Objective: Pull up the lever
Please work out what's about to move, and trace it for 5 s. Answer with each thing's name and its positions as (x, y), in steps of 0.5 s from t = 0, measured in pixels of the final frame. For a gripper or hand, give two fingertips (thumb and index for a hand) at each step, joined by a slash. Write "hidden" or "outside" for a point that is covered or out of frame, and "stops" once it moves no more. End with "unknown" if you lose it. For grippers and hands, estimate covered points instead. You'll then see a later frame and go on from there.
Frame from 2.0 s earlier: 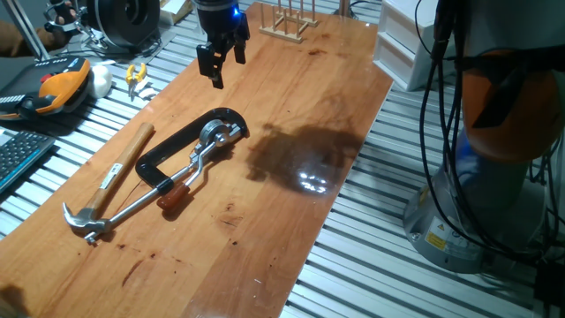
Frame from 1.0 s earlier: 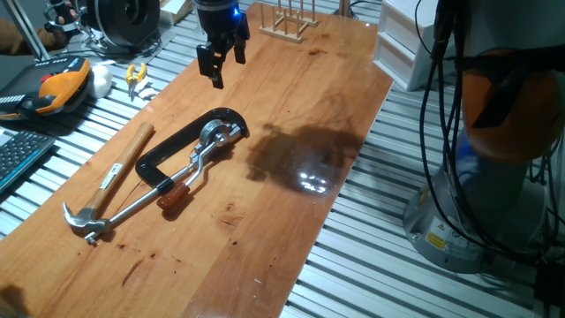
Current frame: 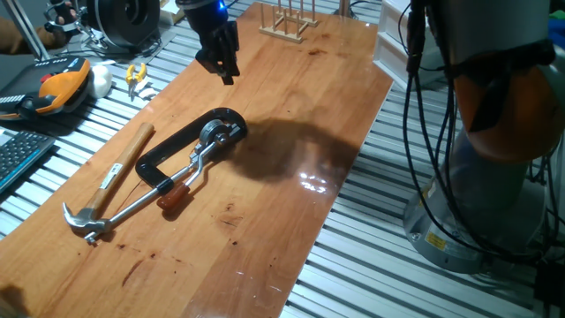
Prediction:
human hand: (60, 19)/(71, 9) (62, 17)/(72, 7) (56, 13)/(68, 5) (45, 15)/(53, 6) (31, 9)/(39, 3) (29, 10)/(38, 2) (29, 13)/(39, 4) (30, 17)/(41, 7) (32, 19)/(42, 9) (32, 19)/(42, 9) (29, 14)/(40, 4)
gripper: (227, 84)/(235, 73) (231, 79)/(231, 79) (230, 79)/(230, 79) (230, 79)/(230, 79) (230, 79)/(230, 79) (230, 79)/(230, 79) (221, 87)/(222, 87) (200, 105)/(212, 103) (200, 121)/(213, 121) (204, 122)/(209, 122) (207, 122)/(207, 122)

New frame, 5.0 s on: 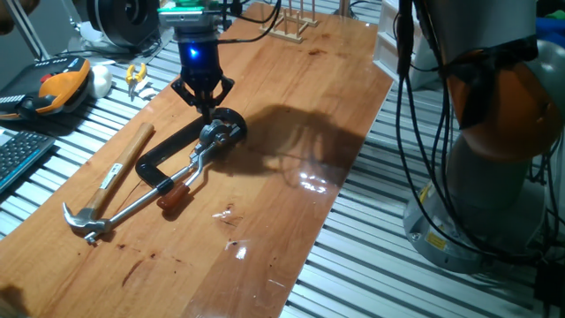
gripper: (207, 123)/(207, 123) (206, 124)/(206, 124) (193, 136)/(197, 136) (189, 147)/(192, 148) (188, 153)/(192, 154) (188, 157)/(192, 158) (188, 157)/(191, 158) (188, 158)/(192, 158) (186, 157)/(194, 158) (178, 160)/(189, 163) (170, 169)/(188, 175)

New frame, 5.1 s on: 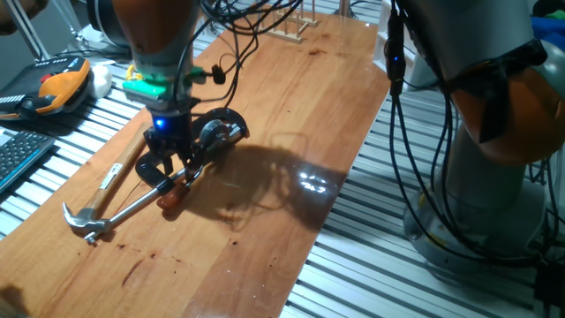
gripper: (169, 172)/(187, 179) (166, 182)/(184, 190) (165, 188)/(182, 196) (166, 192)/(183, 200) (168, 194)/(181, 200) (168, 194)/(181, 200) (167, 192)/(180, 198) (168, 186)/(181, 192) (169, 184)/(182, 190) (170, 178)/(183, 184) (173, 171)/(186, 176)

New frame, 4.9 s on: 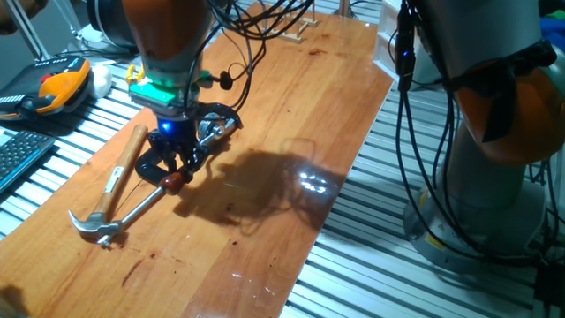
gripper: (172, 174)/(185, 179) (174, 170)/(186, 174) (174, 171)/(185, 175) (169, 170)/(186, 178) (163, 176)/(189, 188) (164, 178)/(189, 190) (165, 181)/(190, 193) (170, 185)/(188, 194) stops

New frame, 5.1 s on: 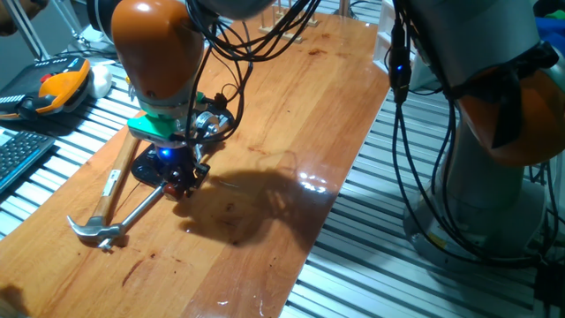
gripper: (172, 187)/(186, 192) (172, 187)/(186, 192) (172, 185)/(185, 190) (173, 174)/(186, 179) (176, 170)/(190, 174) stops

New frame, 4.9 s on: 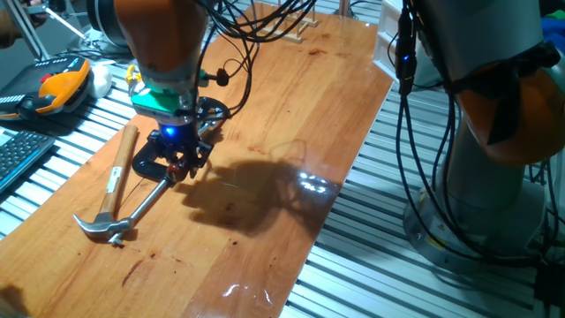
metal lever tool with brown handle: (194, 142) (194, 136) (194, 129) (194, 123) (192, 119) (192, 119) (193, 119) stops
gripper: (176, 170)/(190, 174) (175, 158)/(189, 161) (177, 137)/(191, 140) (178, 129)/(193, 132) (179, 121)/(193, 124) (180, 119)/(194, 122) (179, 120)/(192, 123) (178, 119)/(193, 123) (176, 117)/(196, 122) (173, 114)/(201, 121) (174, 120)/(203, 127)

